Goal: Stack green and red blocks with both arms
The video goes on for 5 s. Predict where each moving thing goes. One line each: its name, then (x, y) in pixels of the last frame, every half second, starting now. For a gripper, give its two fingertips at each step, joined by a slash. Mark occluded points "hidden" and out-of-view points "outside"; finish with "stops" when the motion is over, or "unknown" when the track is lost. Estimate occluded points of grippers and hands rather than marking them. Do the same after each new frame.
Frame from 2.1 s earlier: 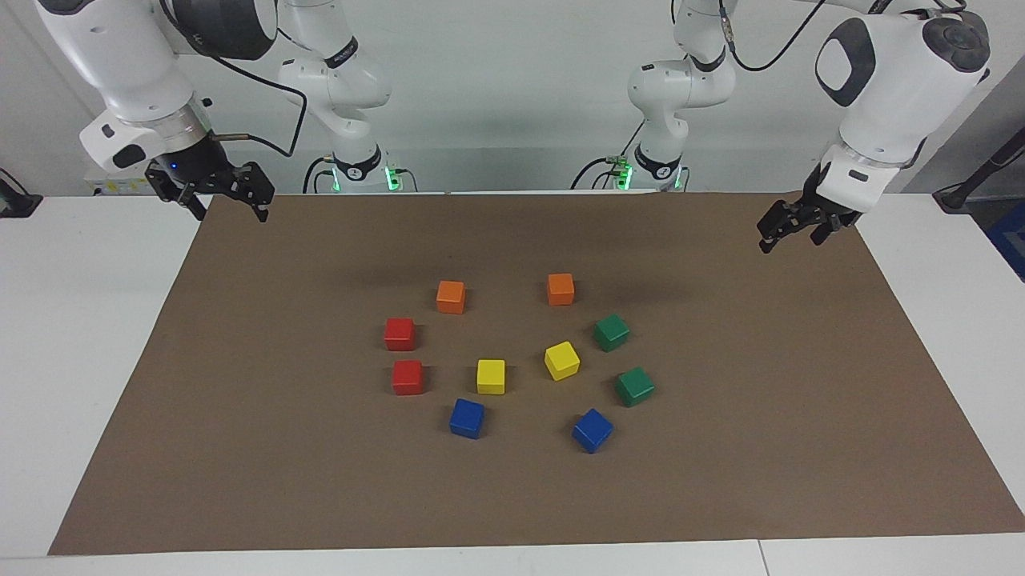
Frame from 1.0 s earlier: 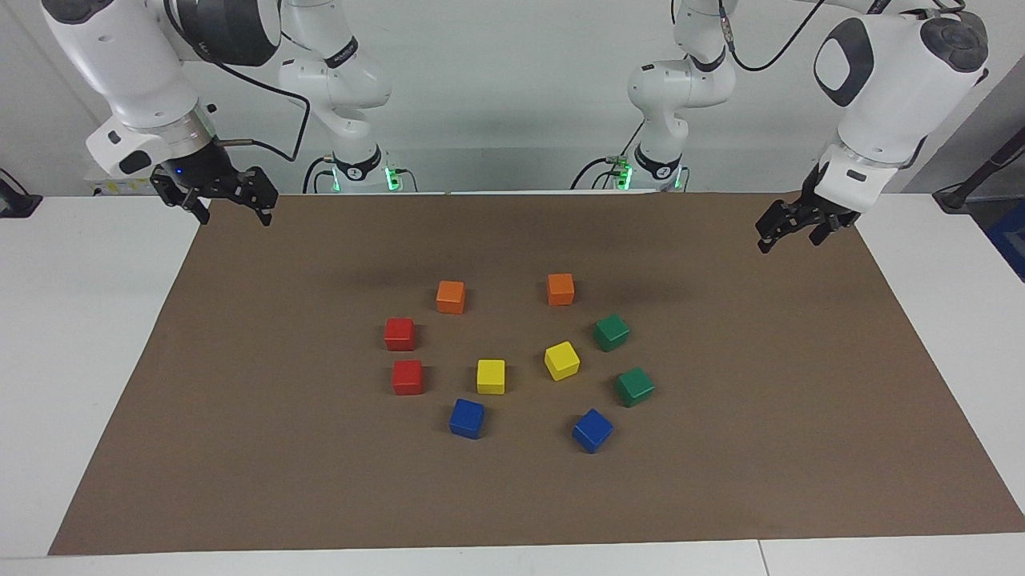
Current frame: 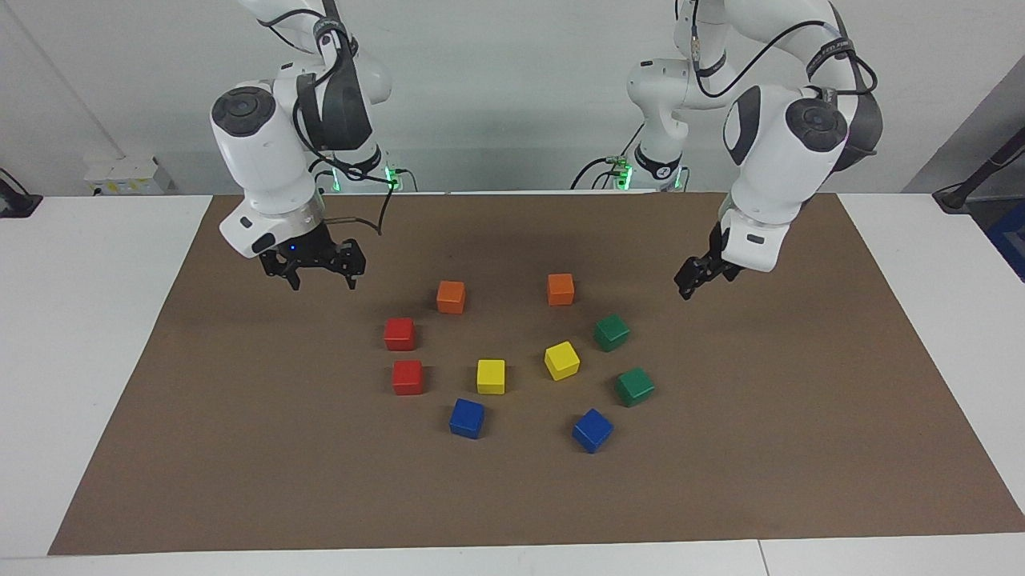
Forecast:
red block: (399, 334) (399, 334) (399, 334) (399, 334) (399, 334) (399, 334) (399, 334) (399, 334) (398, 334) (386, 336) (341, 343)
green block: (610, 333) (610, 333) (610, 333) (610, 333) (610, 333) (610, 333) (610, 333) (655, 331) (719, 328) (772, 329) (764, 336)
robot's left gripper: (672, 310)/(709, 290) (622, 336)/(655, 314) (603, 343)/(636, 320) (602, 344)/(636, 325) (599, 344)/(633, 325) (598, 345)/(631, 327) (597, 345)/(628, 328) (614, 339)/(634, 329) (727, 332)/(751, 327) (760, 332)/(784, 329) (750, 340)/(774, 337)
robot's right gripper: (310, 296)/(361, 295) (338, 321)/(387, 319) (371, 336)/(418, 334) (373, 340)/(419, 338) (370, 338)/(415, 336) (368, 339)/(413, 338) (372, 338)/(416, 336) (372, 333)/(415, 332) (374, 335)/(417, 334) (384, 338)/(409, 337) (329, 344)/(357, 343)

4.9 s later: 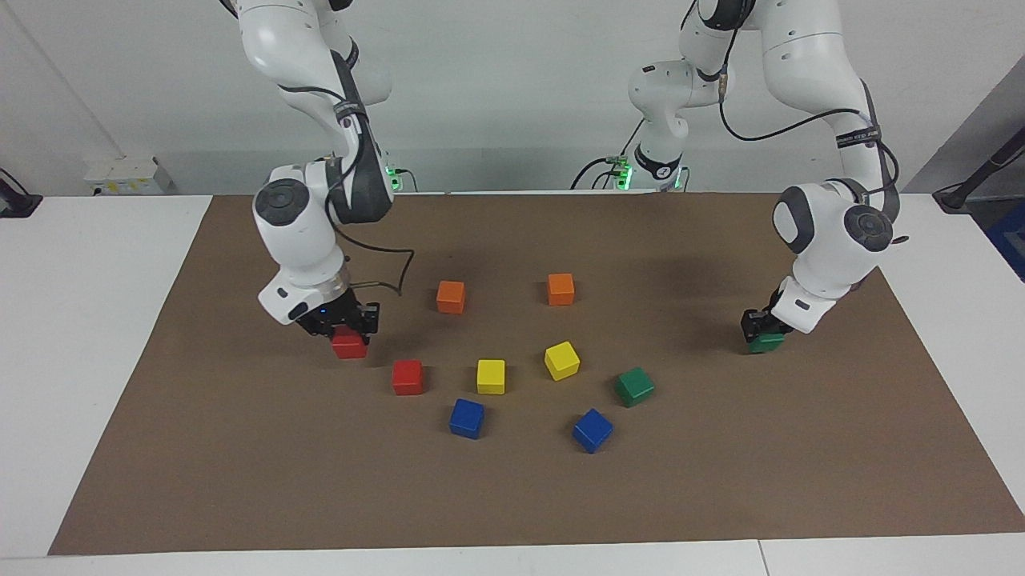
red block: (348, 342) (288, 347) (286, 351) (289, 356) stops
robot's left gripper: (751, 339)/(775, 336) (749, 342)/(772, 339) (747, 342)/(771, 339) (746, 343)/(770, 340) (752, 345)/(793, 340) (718, 361)/(757, 348) (654, 388)/(693, 371) (627, 392)/(665, 373) (619, 393)/(656, 375) (619, 396)/(654, 376) (623, 393)/(645, 379)
robot's right gripper: (342, 342)/(369, 341) (271, 348)/(299, 346) (276, 355)/(303, 353) (279, 356)/(306, 354) (281, 356)/(308, 354) (283, 356)/(309, 354) (283, 357)/(310, 356) (284, 357)/(310, 356) (272, 355)/(317, 352) (272, 348)/(321, 343) (344, 331)/(395, 324)

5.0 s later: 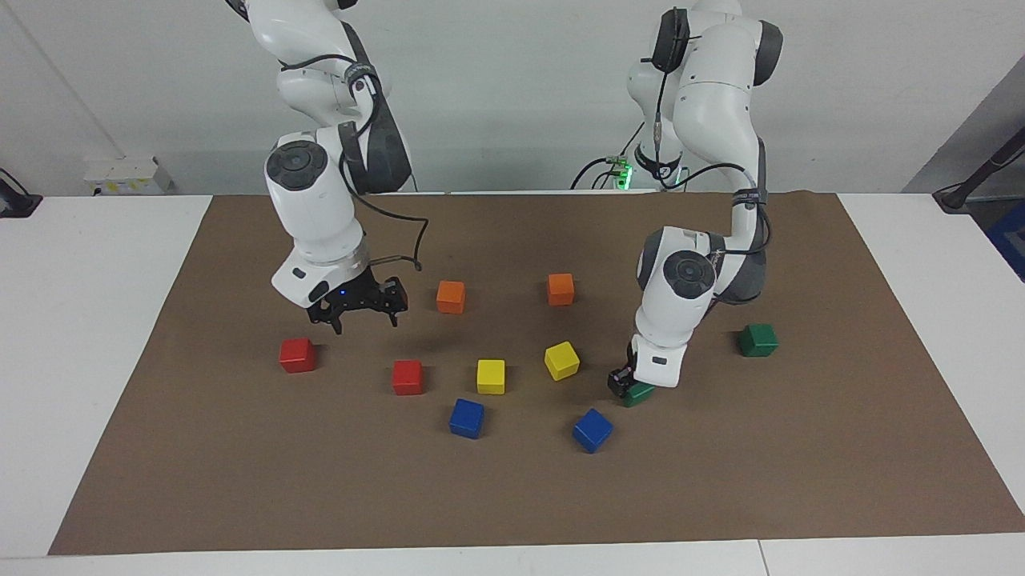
red block: (407, 378) (407, 378) (407, 378) (407, 378) (407, 378) (407, 378) (407, 378) (406, 378) (377, 378) (308, 366) (292, 349)
green block: (634, 387) (696, 353) (768, 319) (784, 319) (787, 320) (779, 323) (774, 326) stops
robot's left gripper: (624, 393)/(645, 379) (686, 357)/(709, 346) (754, 323)/(780, 318) (774, 323)/(799, 320) (770, 322)/(795, 319) (762, 326)/(786, 324) (758, 327)/(782, 324) (757, 327)/(781, 325) (748, 327)/(783, 323) (748, 327)/(789, 323) (769, 308)/(813, 304)
robot's right gripper: (345, 332)/(396, 325) (370, 357)/(420, 349) (387, 374)/(435, 366) (377, 378)/(424, 374) (376, 379)/(423, 378) (380, 380)/(426, 379) (382, 383)/(427, 382) (393, 386)/(420, 386) (374, 386)/(402, 386) (295, 375)/(325, 375) (286, 357)/(315, 356)

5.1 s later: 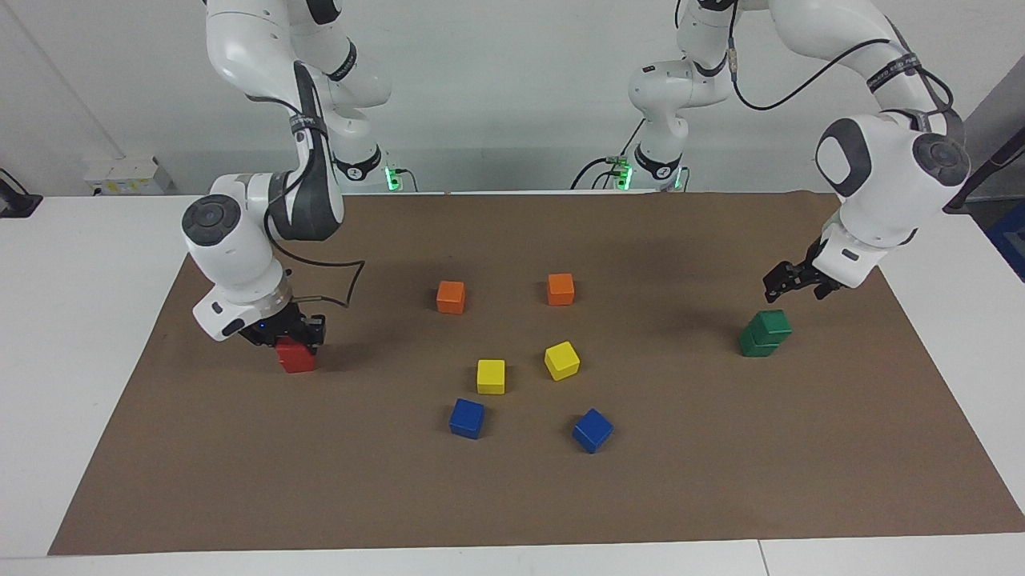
robot's left gripper: (772, 299)/(817, 295) (782, 255)/(829, 251) (774, 242)/(821, 238) (769, 243)/(816, 238) (768, 242)/(816, 238) (768, 242)/(815, 238) stops
robot's right gripper: (285, 353)/(313, 353) (271, 348)/(299, 347) (274, 349)/(301, 348) (278, 350)/(305, 348) (277, 350)/(305, 347) (276, 350)/(304, 347) (277, 349)/(304, 346) (274, 349)/(307, 346) (265, 348)/(312, 343) (258, 347)/(309, 343) (234, 277)/(292, 274)

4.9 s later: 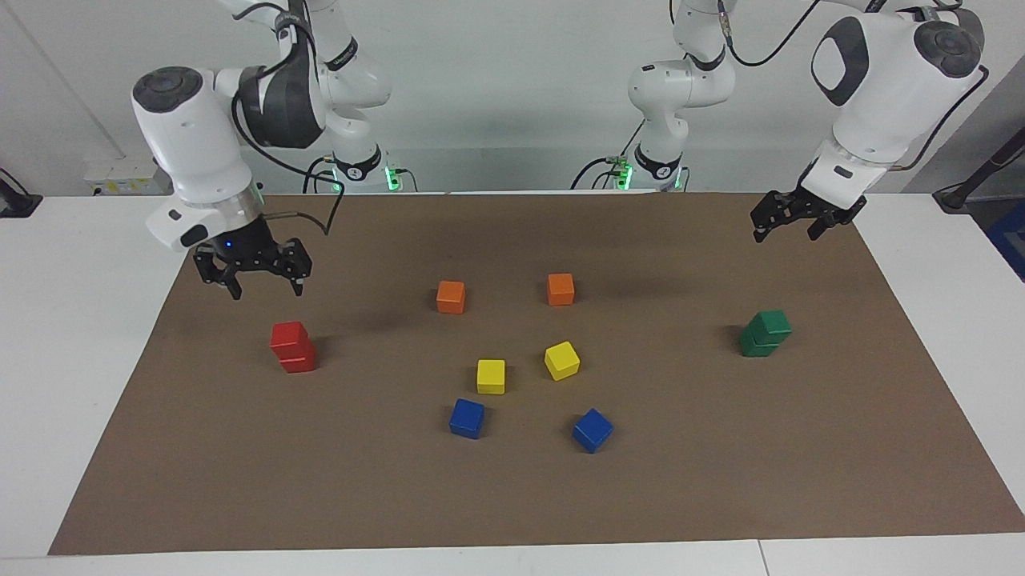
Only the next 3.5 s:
robot's right gripper: (241, 300)/(297, 297) (216, 234)/(275, 232) (198, 228)/(257, 229) (208, 230)/(268, 229) (211, 227)/(272, 225) (205, 223)/(266, 222) (197, 220)/(257, 220) (202, 215)/(261, 215)

